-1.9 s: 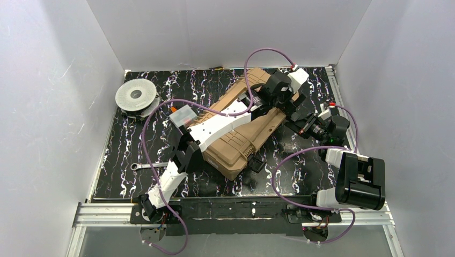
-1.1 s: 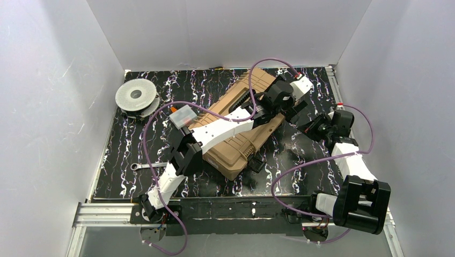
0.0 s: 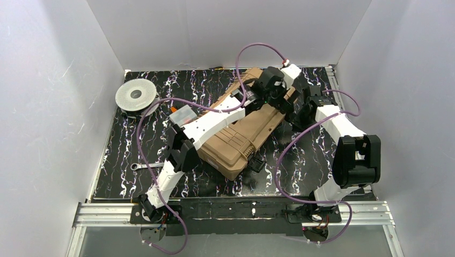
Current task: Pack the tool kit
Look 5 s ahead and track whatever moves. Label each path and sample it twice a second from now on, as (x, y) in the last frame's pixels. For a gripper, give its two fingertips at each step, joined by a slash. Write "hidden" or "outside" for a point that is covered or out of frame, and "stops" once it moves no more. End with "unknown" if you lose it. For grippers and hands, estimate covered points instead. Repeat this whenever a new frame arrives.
tan toolbox with black handle: (239, 124) (239, 124) (238, 123) (237, 123) (236, 119) (235, 114) (235, 114) (235, 114) (235, 114) (232, 110) (231, 108)
robot's left gripper: (273, 88)/(288, 102) (228, 52)/(247, 59) (228, 81)/(243, 81) (231, 82)/(245, 80) (230, 80)/(242, 78) (230, 73)/(244, 71) (214, 53)/(231, 54) (224, 86)/(245, 100) (207, 125)/(226, 138) (194, 115)/(214, 122) (212, 118)/(231, 132)
robot's right gripper: (294, 130)/(294, 130) (291, 128)/(291, 128) (288, 126)/(288, 126) (285, 127)/(285, 127) (276, 119)/(276, 119) (271, 117)/(271, 117) (270, 127)/(270, 127) (260, 141)/(260, 141) (252, 139)/(252, 139) (244, 128)/(244, 128) (241, 136)/(241, 136)

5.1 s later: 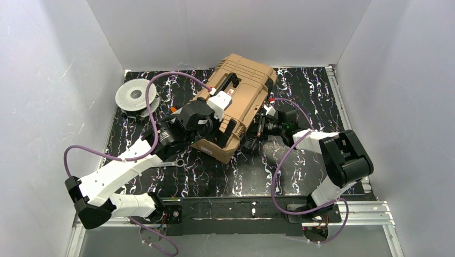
robot's left gripper: (212, 118)/(231, 132) (217, 123)/(235, 137) (216, 123)/(234, 136) (215, 120)/(233, 134) (223, 115)/(240, 130) (227, 115)/(243, 131) (223, 114)/(241, 128) (223, 115)/(241, 128) (208, 106)/(229, 117) (172, 103)/(193, 104) (177, 109)/(194, 106)
robot's right gripper: (241, 136)/(241, 136) (243, 136)/(243, 136) (239, 144)/(239, 144) (243, 147)/(243, 147) (245, 145)/(245, 145) (246, 145)/(246, 145) (251, 139)/(251, 139) (249, 153)/(249, 153) (247, 150)/(247, 150) (246, 152)/(246, 152) (246, 153)/(246, 153)

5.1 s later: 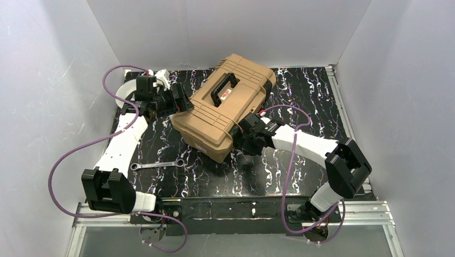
tan toolbox with black handle: (224, 107) (224, 107) (231, 102) (238, 96) (243, 92) (247, 88) stops
robot's left gripper: (177, 110)/(194, 106) (180, 111)/(195, 108) (181, 111)/(195, 108) (197, 100)/(211, 96) (207, 88)/(222, 84) (178, 100)/(196, 96) (153, 133)/(172, 125) (153, 141)/(172, 134) (153, 132)/(173, 129) (157, 134)/(176, 135) (154, 130)/(173, 129)
robot's right gripper: (245, 154)/(245, 154) (244, 155)/(244, 155) (239, 146)/(239, 146) (249, 132)/(249, 132) (257, 122)/(257, 122) (281, 104)/(281, 104) (293, 122)/(311, 126) (310, 120)/(327, 127) (302, 125)/(320, 128) stops

